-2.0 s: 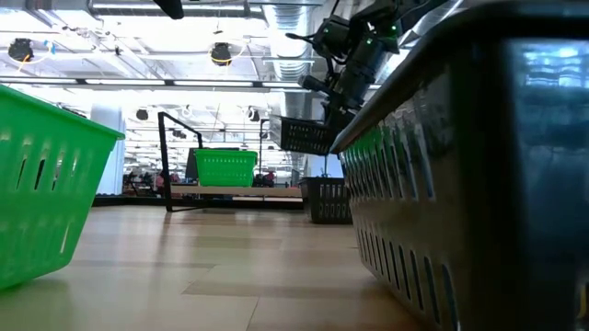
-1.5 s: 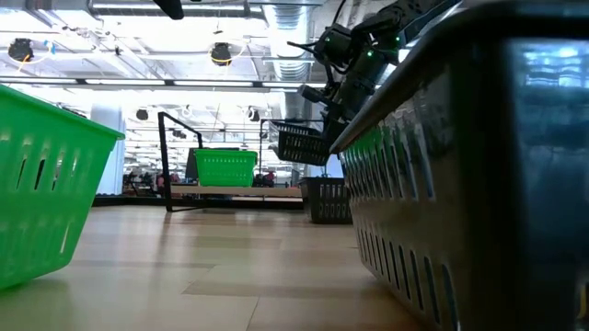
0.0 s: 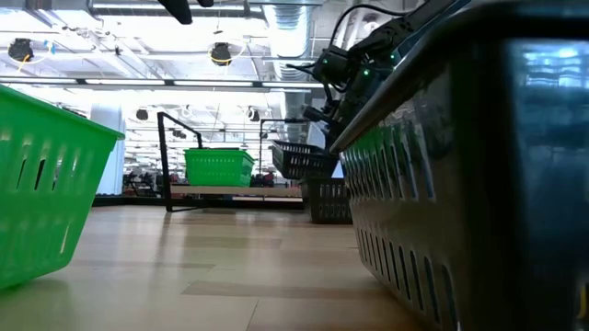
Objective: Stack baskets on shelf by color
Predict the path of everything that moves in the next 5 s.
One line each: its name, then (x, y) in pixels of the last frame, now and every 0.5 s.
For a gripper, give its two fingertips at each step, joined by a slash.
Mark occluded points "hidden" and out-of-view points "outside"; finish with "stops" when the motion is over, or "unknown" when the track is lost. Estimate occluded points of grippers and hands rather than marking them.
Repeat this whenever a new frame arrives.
black slotted basket: (305, 161) (300, 162) (295, 164) (291, 160) (296, 168) (301, 171) stops
robot's left gripper: (187, 22)/(203, 7) (187, 21)/(203, 7) (188, 21)/(204, 6) (192, 18)/(208, 2) (193, 18)/(209, 2) (197, 15)/outside (198, 20)/(215, 5) (198, 20)/(215, 5) (199, 20)/(216, 5) (201, 21)/(218, 6) (207, 25)/(223, 11)
robot's right gripper: (319, 174)/(320, 174) (318, 173)/(320, 174) (313, 170)/(319, 174) (307, 161)/(316, 166) (313, 161)/(324, 166) (316, 159)/(327, 164) (319, 128)/(324, 131) (340, 134)/(340, 134) (357, 153)/(357, 153) (344, 165)/(344, 165) (336, 147)/(336, 147)

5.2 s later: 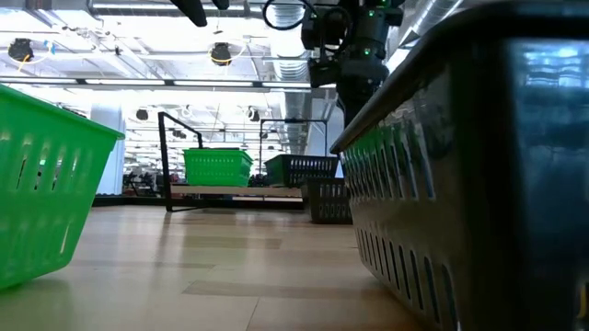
black slotted basket: (301, 171) (301, 171) (301, 170) (302, 160) (302, 160) (300, 160) (297, 160) (297, 159) (297, 159) (290, 162) (284, 173)
robot's left gripper: (203, 25)/(220, 11) (203, 25)/(220, 11) (204, 25)/(222, 10) (209, 28)/(227, 15) (210, 32)/(228, 18) (210, 32)/(228, 18) (210, 32)/(228, 18) (221, 45)/(238, 34) (211, 62)/(229, 55) (218, 65)/(235, 58) (216, 65)/(233, 59)
robot's right gripper: (345, 151)/(345, 151) (340, 154)/(340, 154) (334, 171)/(334, 171) (325, 159)/(325, 159) (317, 142)/(317, 142) (301, 135)/(301, 135) (299, 134)/(299, 134) (316, 139)/(316, 139) (305, 149)/(305, 149) (293, 142)/(293, 142) (296, 145)/(296, 145)

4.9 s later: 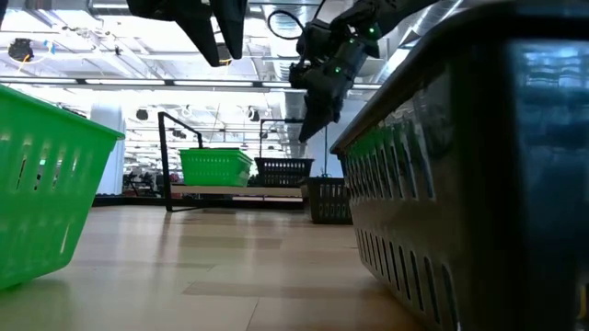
black slotted basket: (336, 200) (336, 200) (336, 200) (336, 200) (336, 200) (336, 200) (336, 200) (329, 200) (324, 138) (312, 64) (293, 83)
robot's left gripper: (216, 65)/(233, 59) (215, 65)/(231, 58) (254, 59)/(267, 50) (320, 37)/(328, 24) (351, 123)/(361, 117) (344, 157)/(358, 153) (340, 194)/(355, 193) (335, 221)/(343, 221) (352, 127)/(352, 127) (294, 62)/(294, 62) (299, 81)/(299, 81)
robot's right gripper: (297, 143)/(297, 143) (337, 140)/(337, 140) (414, 17)/(414, 17) outside outside outside outside outside outside stops

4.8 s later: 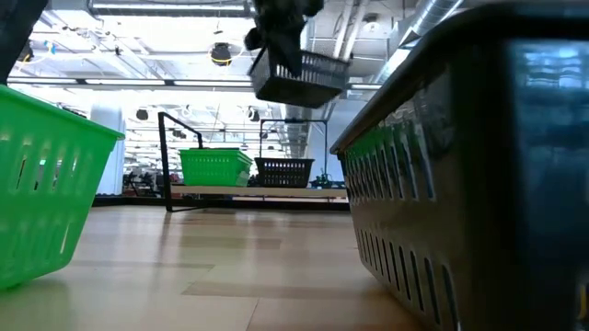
black slotted basket: (299, 77) (284, 92) (280, 107) (291, 124) (293, 132) (286, 123) (284, 131) (284, 148) (284, 154) (286, 161) (289, 168)
robot's left gripper: (297, 75)/(297, 75) (299, 93)/(299, 93) (312, 94)/(312, 94) (325, 119)/(325, 119) (321, 126)/(321, 126) (312, 117)/(312, 117) (310, 121)/(310, 121) (314, 150)/(314, 150) (316, 154)/(316, 154) (316, 156)/(321, 155) (317, 113)/(332, 107)

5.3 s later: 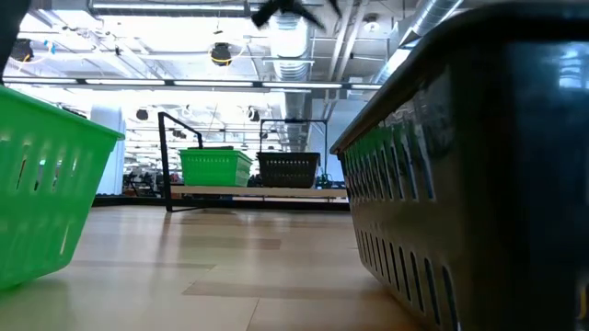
yellow slotted basket: hidden hidden hidden hidden hidden hidden hidden hidden hidden (407, 52) (380, 60)
robot's left gripper: (328, 28)/(340, 17) outside (303, 3)/outside (303, 5)/outside (304, 4)/outside (304, 4)/outside (304, 9)/outside (309, 6)/outside (312, 5)/outside (302, 26)/(315, 17) (248, 62)/(254, 60)
robot's right gripper: outside outside (534, 43)/(534, 43) (581, 116)/(579, 116) (555, 147)/(544, 147) outside outside outside outside (557, 164)/(556, 165) (370, 33)/(371, 33)

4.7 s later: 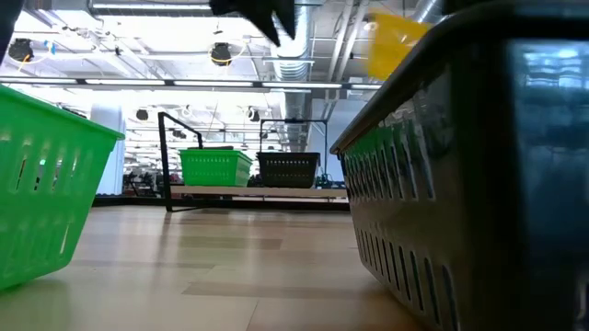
yellow slotted basket: (407, 52) (362, 66) (329, 84) (338, 114) (343, 127) (341, 112) (344, 118) (349, 145) (338, 146) (338, 150) (338, 151)
robot's left gripper: (279, 46)/(291, 41) (229, 65)/(232, 65) (188, 42)/(189, 41) (121, 66)/(125, 65) (122, 63)/(126, 62) (124, 63)/(128, 62) (127, 63)/(131, 61) (127, 63)/(130, 61) (127, 63)/(130, 61) (129, 62)/(133, 60) (132, 62)/(136, 59)
robot's right gripper: (456, 88)/(456, 88) (347, 58)/(347, 58) (348, 83)/(348, 83) (362, 127)/(362, 127) (362, 138)/(363, 138) (358, 105)/(358, 105) (372, 116)/(373, 116) (380, 143)/(380, 143) (357, 147)/(357, 147) (359, 150)/(359, 150) (362, 152)/(362, 152)

